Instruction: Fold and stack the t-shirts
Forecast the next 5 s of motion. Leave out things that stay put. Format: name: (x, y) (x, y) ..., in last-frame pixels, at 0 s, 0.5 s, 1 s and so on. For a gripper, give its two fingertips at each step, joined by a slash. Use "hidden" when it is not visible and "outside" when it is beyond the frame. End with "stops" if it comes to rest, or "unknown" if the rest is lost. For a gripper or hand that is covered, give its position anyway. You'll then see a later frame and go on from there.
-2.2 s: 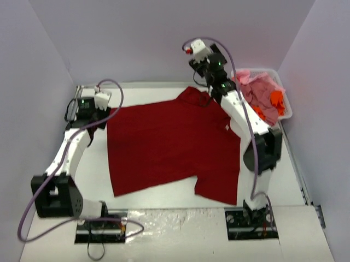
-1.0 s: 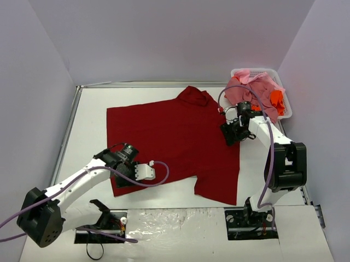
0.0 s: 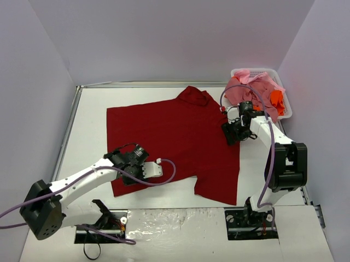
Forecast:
dark red t-shirt: (177, 144) (177, 144) (177, 144) (177, 143) (176, 142) (174, 141) (174, 140) (174, 139) (175, 129) (175, 127) (175, 127)
left gripper: (124, 185)/(122, 166) (126, 178)/(122, 162) (128, 170)/(122, 157) (129, 163)/(123, 154) (126, 158)/(123, 155) (125, 151)/(123, 148) (128, 142)/(126, 140) (128, 141)/(126, 139) (130, 130)/(128, 128) (121, 128)/(114, 120) (109, 167)/(104, 156)
right gripper: (222, 126)/(230, 145) (224, 127)/(230, 146) (225, 128)/(231, 146) (227, 128)/(231, 146) (227, 128)/(231, 146) (225, 128)/(230, 146) (223, 127)/(229, 145) (215, 136)/(218, 140) (213, 127)/(216, 129) (214, 123)/(218, 128) (220, 129)/(224, 148)

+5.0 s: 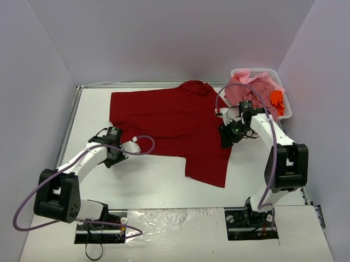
left gripper: (109, 167)/(103, 157) (112, 166)/(109, 151) (113, 159)/(112, 149) (113, 155)/(112, 152) (113, 158)/(112, 155) (114, 160)/(113, 157) (115, 162)/(114, 160) (116, 163)/(114, 160) (116, 163)/(114, 160) (110, 157)/(108, 154) (106, 135)/(104, 131)
right gripper: (219, 129)/(224, 148) (226, 130)/(229, 150) (225, 130)/(227, 151) (226, 131)/(229, 150) (228, 133)/(231, 153) (231, 135)/(230, 159) (233, 138)/(230, 164) (232, 139)/(230, 160) (230, 141)/(229, 150) (233, 136)/(233, 139) (235, 116)/(237, 120)

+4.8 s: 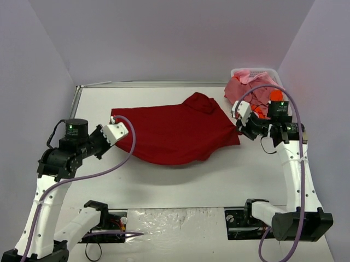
dark red t-shirt: (177, 130) (177, 120) (169, 88) (172, 104) (176, 132) (175, 136) (176, 109) (179, 105) (181, 125) (183, 145) (184, 147)
left gripper: (101, 148)/(100, 145) (112, 114)/(111, 111) (106, 72)/(105, 68) (98, 103)/(98, 99) (98, 123)/(98, 120) (107, 106)/(107, 102) (97, 100)/(97, 97) (94, 107)/(92, 103) (103, 119)/(98, 113) (113, 131)/(103, 124) (122, 127)/(116, 122)
right gripper: (239, 128)/(240, 131) (230, 100)/(232, 103) (228, 58)/(230, 62) (239, 76)/(241, 80) (244, 88)/(246, 92) (233, 82)/(235, 86) (239, 78)/(241, 82) (242, 83)/(244, 88) (234, 98)/(238, 104) (226, 113)/(231, 120) (219, 120)/(223, 124)

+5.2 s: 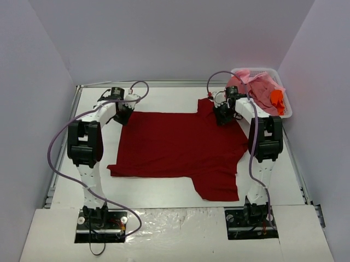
dark red t-shirt: (184, 147) (184, 141) (182, 133) stops
left gripper: (125, 124)/(121, 121) (128, 117)/(125, 115) (126, 110)/(123, 109) (124, 111)/(119, 108) (113, 137)/(108, 124) (116, 161)/(111, 150) (115, 163)/(111, 152) (115, 164)/(112, 159) (112, 158)/(110, 155) (111, 162)/(109, 159) (109, 170)/(108, 167)
right gripper: (217, 122)/(220, 125) (215, 112)/(218, 115) (211, 104)/(214, 106) (203, 98)/(211, 106) (220, 107)/(230, 124) (234, 133)/(241, 151) (233, 133)/(240, 152) (232, 133)/(240, 152) (232, 133)/(240, 152) (234, 143)/(246, 159) (235, 156)/(252, 168)

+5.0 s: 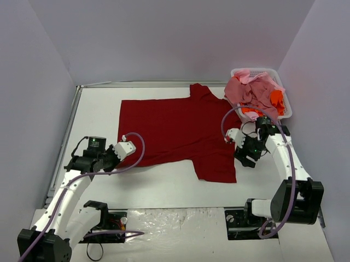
left gripper: (109, 170)/(108, 167) (110, 170)/(108, 167) (110, 169)/(109, 166) (110, 169)/(109, 166) (110, 169)/(109, 166) (110, 169)/(109, 166) (110, 169)/(109, 166) (109, 170)/(107, 168) (103, 176)/(101, 174) (104, 178)/(102, 175) (108, 168)/(107, 165)
right gripper: (236, 154)/(253, 166) (224, 176)/(244, 179) (218, 177)/(238, 180) (213, 175)/(233, 179) (209, 177)/(230, 180) (211, 174)/(224, 177) (214, 171)/(218, 171) (210, 167)/(213, 167) (219, 173)/(222, 174) (222, 167)/(225, 168) (223, 154)/(226, 154)

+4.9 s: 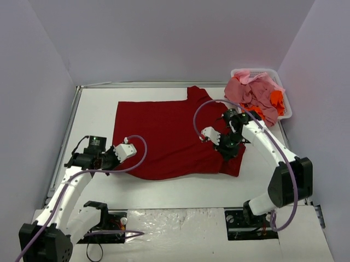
dark red t-shirt: (178, 136) (177, 132) (177, 130) stops
left gripper: (108, 171)/(107, 168) (108, 159)/(106, 156) (110, 152)/(109, 149) (113, 147)/(111, 143) (113, 147)/(107, 139) (106, 168)/(103, 155) (106, 174)/(104, 161) (108, 171)/(106, 159) (108, 172)/(106, 162) (109, 171)/(108, 166) (110, 171)/(108, 168)
right gripper: (225, 158)/(228, 159) (218, 141)/(220, 141) (215, 133)/(218, 134) (212, 128)/(216, 129) (204, 117)/(215, 129) (216, 122)/(229, 137) (220, 126)/(230, 142) (223, 127)/(231, 144) (225, 135)/(235, 152) (226, 144)/(235, 161) (232, 154)/(238, 163)

